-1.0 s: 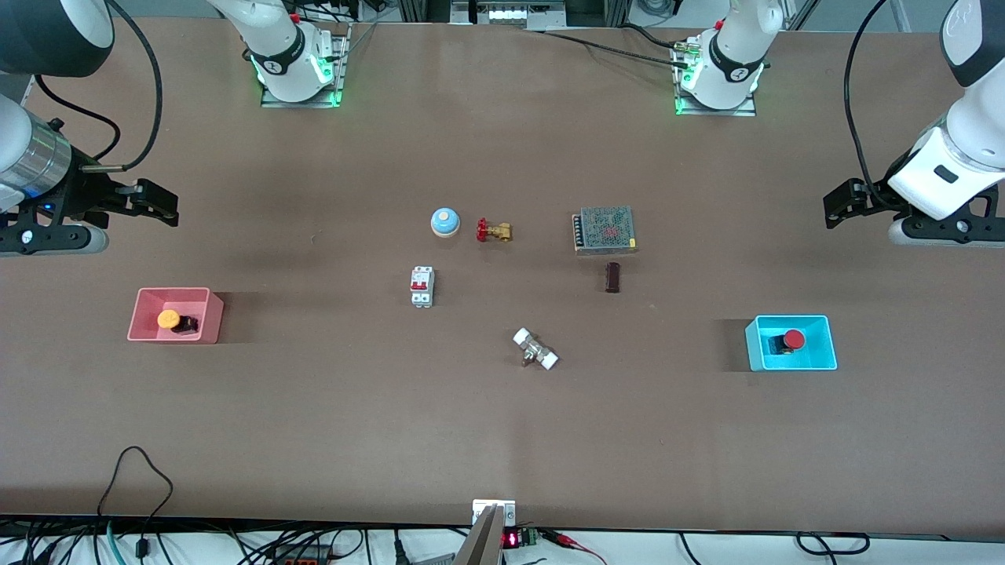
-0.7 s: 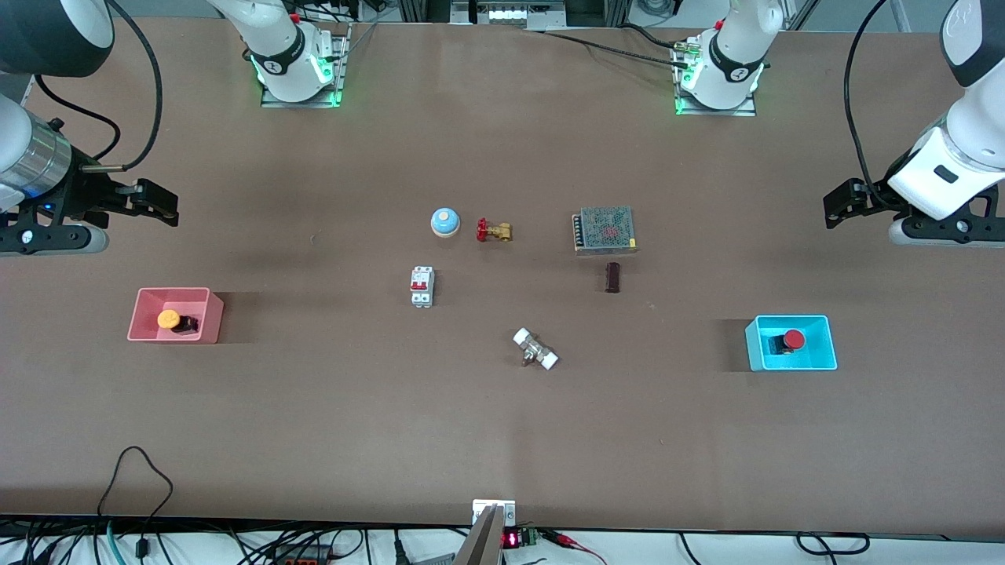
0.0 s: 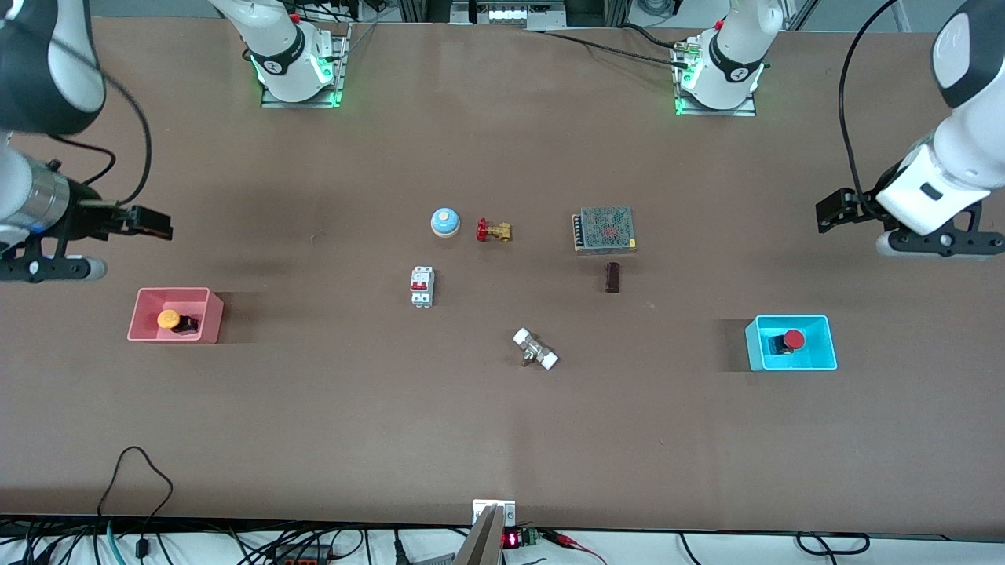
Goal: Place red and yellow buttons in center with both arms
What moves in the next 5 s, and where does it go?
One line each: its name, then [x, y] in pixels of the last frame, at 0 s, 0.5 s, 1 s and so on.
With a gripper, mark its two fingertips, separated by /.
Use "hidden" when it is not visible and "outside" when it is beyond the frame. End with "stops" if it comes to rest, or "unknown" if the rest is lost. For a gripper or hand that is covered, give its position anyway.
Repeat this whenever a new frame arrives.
robot's left gripper: [821, 228]/[882, 230] [813, 282]/[869, 283] [798, 340]/[845, 338] [778, 346]/[821, 343] [772, 348]/[807, 346] [773, 343]/[793, 341] [800, 343]/[817, 342] [735, 331]/[754, 331] [627, 339]/[644, 338] [601, 342]/[617, 341] [592, 344]/[627, 341]
robot's right gripper: [108, 236]/[166, 236] [113, 278]/[163, 279] [121, 313]/[169, 311] [137, 324]/[183, 321] [147, 326]/[192, 322] [157, 327]/[193, 324] [168, 327]/[186, 326] [139, 300]/[159, 297] [256, 286]/[276, 285] [310, 304]/[328, 302] [313, 305]/[332, 302]

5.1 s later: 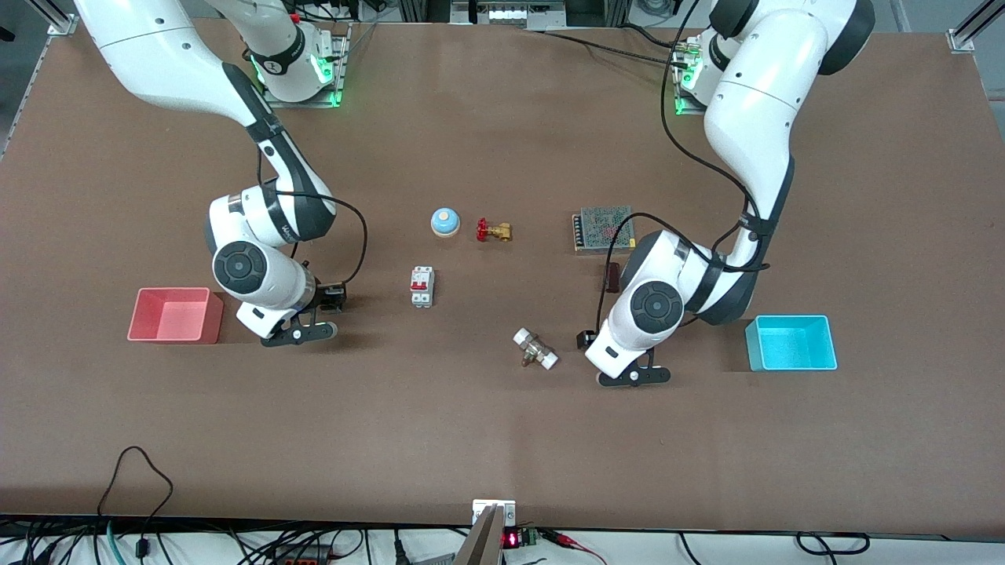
robot's left gripper: [590, 345]/[631, 341] [630, 341]/[681, 343] [755, 323]/[816, 331] [790, 311]/[855, 315] [788, 244]/[851, 248] [791, 234]/[853, 242] [805, 235]/[868, 242] stops
robot's right gripper: [312, 305]/[333, 302] [302, 308]/[337, 303] [216, 298]/[266, 299] [113, 219]/[172, 227] [117, 218]/[175, 225] [119, 215]/[178, 222] stops

